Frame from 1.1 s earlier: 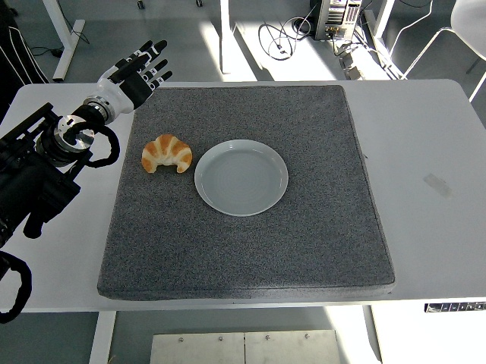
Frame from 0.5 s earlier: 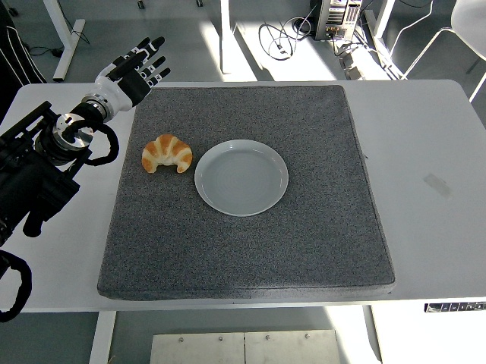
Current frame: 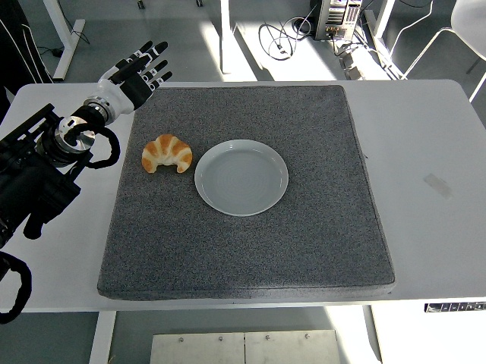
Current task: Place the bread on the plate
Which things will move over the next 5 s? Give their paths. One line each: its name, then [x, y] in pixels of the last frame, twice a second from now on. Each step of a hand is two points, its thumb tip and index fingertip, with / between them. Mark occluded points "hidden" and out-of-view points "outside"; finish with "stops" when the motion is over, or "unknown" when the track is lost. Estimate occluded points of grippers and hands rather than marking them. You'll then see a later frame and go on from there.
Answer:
golden croissant: [167, 152] [167, 152] [167, 152] [167, 152] [167, 152] [167, 152] [167, 152] [168, 153] [168, 153] [168, 158] [173, 140]
white and black robot hand: [166, 43]/[151, 42] [159, 34]/[145, 36] [160, 34]/[142, 18] [164, 89]/[152, 41] [157, 126]/[164, 65] [138, 148]/[153, 91] [153, 158]/[164, 104] [160, 163]/[171, 116] [166, 164]/[178, 127] [166, 164]/[177, 139] [172, 142]/[182, 122]

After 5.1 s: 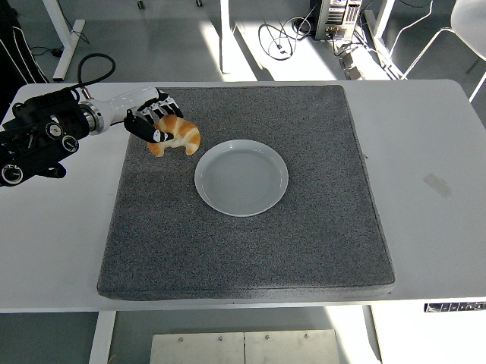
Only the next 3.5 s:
golden croissant: [175, 135] [222, 144] [245, 173] [242, 171] stops
white and black robot hand: [173, 136]/[183, 117] [220, 145]/[233, 127] [243, 174]/[258, 157] [241, 173]/[256, 156] [241, 169]/[258, 138] [253, 124]/[262, 65] [225, 47]/[209, 9] [184, 30]/[157, 3]

